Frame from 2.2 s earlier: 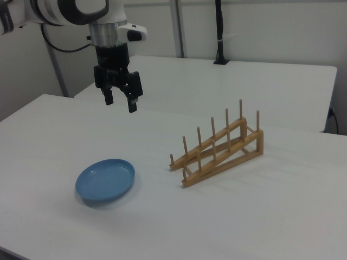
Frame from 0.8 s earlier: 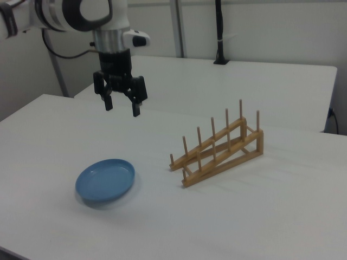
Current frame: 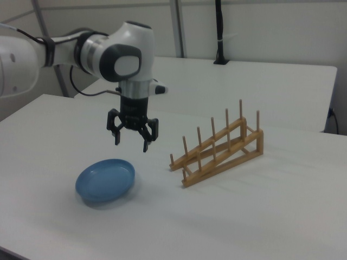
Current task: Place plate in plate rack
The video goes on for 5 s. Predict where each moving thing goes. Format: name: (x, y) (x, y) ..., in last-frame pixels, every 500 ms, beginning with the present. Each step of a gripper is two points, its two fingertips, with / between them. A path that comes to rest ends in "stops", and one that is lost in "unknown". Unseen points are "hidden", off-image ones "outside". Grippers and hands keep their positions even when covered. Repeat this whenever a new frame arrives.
blue plate: (105, 180) (105, 180) (105, 180) (105, 180) (105, 181) (103, 180) (102, 179) (102, 177) (123, 156) (145, 135) (164, 120)
gripper: (145, 151)/(119, 145) (144, 165)/(122, 160) (142, 171)/(124, 169) (142, 177)/(125, 175) (138, 179)/(125, 178) (135, 181)/(128, 181) (132, 180)/(129, 181) (129, 173)/(127, 173) (130, 150)/(128, 150) (157, 120)/(156, 120) (190, 98)/(188, 99)

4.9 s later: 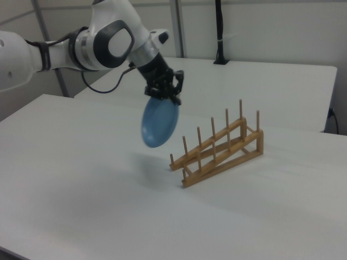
blue plate: (160, 120) (174, 119) (187, 117) (200, 116) (199, 123) (198, 131) (198, 135) (199, 137) (199, 138) (202, 142) (205, 146)
gripper: (181, 103)/(180, 104) (204, 90)/(203, 90) (213, 88)/(212, 89) (217, 98)/(216, 99) (216, 106)/(214, 107) (215, 115)/(213, 116) (220, 115)/(208, 122) (222, 113)/(207, 122) (227, 114)/(212, 123) (233, 118)/(217, 126) (234, 132)/(217, 139)

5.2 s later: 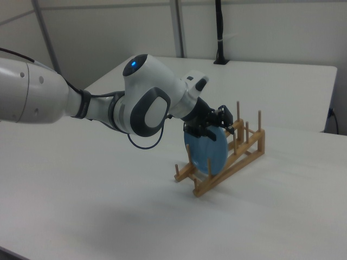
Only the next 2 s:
gripper: (233, 132)/(216, 138) (217, 128)/(200, 131) (200, 117)/(183, 118) (199, 116)/(183, 117) (159, 119)/(136, 115)

